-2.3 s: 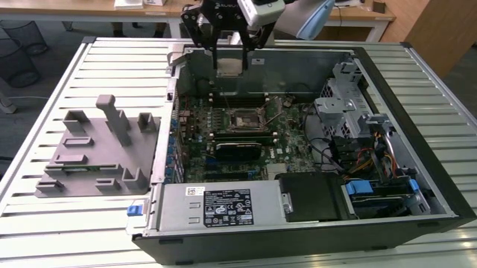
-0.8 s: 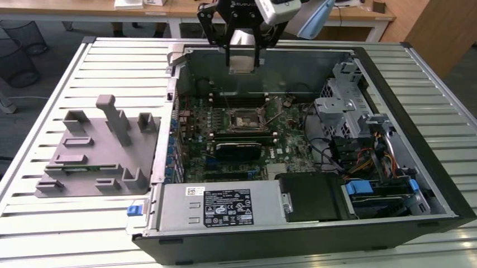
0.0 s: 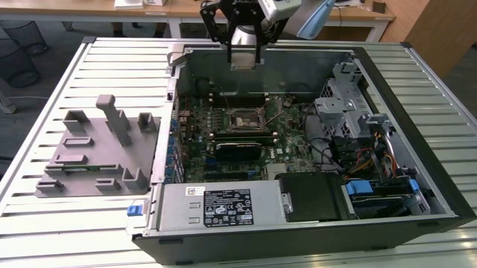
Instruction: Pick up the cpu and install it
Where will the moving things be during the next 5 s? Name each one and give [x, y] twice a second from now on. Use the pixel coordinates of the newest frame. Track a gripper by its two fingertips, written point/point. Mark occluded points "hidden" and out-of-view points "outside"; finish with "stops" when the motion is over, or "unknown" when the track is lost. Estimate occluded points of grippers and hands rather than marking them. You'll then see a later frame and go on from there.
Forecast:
square silver CPU: [243, 61] [247, 60] [251, 60] stops
gripper: [254, 65]/[231, 65] [257, 64]/[234, 64] [262, 64]/[240, 64] [264, 64]/[241, 64] stops

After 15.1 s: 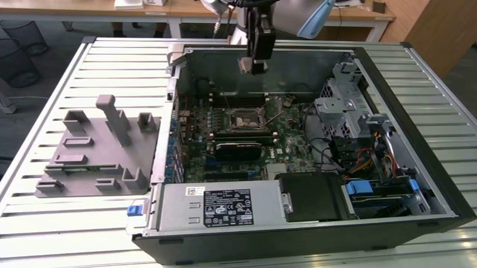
square silver CPU: [251, 65] [251, 67] [251, 68] [251, 70] [251, 72] [251, 74] [251, 77] [250, 79] [250, 82] [250, 85] [250, 88]
gripper: [256, 77]/[252, 63] [255, 77]/[252, 64] [254, 78]/[252, 65] [253, 81]/[251, 68] [252, 84]/[251, 70] [252, 86]/[251, 73] [252, 88]/[251, 75] [251, 91]/[250, 77] [251, 94]/[250, 81] [251, 96]/[249, 83] [251, 99]/[249, 86]

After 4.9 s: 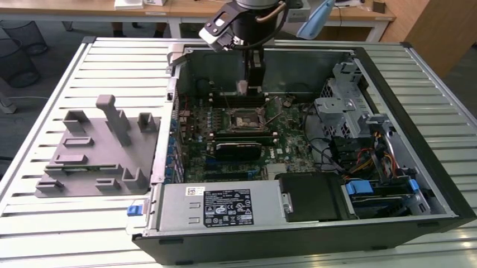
square silver CPU: [250, 87] [250, 89] [251, 91] [251, 93] [251, 96] [251, 98] [251, 100] [251, 102] [250, 103] stops
gripper: [251, 99]/[249, 85] [251, 99]/[249, 86] [251, 101]/[249, 88] [252, 104]/[250, 91] [252, 107]/[250, 94] [251, 110]/[250, 97] [251, 112]/[249, 99] [251, 112]/[249, 100] [251, 115]/[249, 102] stops

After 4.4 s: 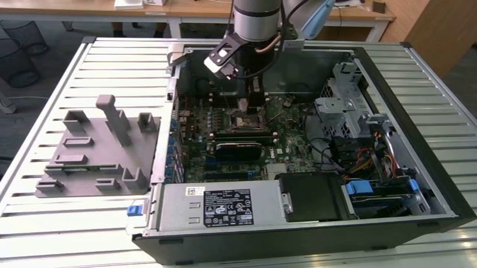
square silver CPU: [250, 104] [250, 106] [250, 107] [250, 109] [249, 110] [249, 112] [248, 114] stops
gripper: [251, 116]/[249, 103] [251, 117]/[249, 104] [250, 119]/[249, 106] [250, 120]/[249, 107] [250, 122]/[248, 109] [250, 124]/[248, 111] stops

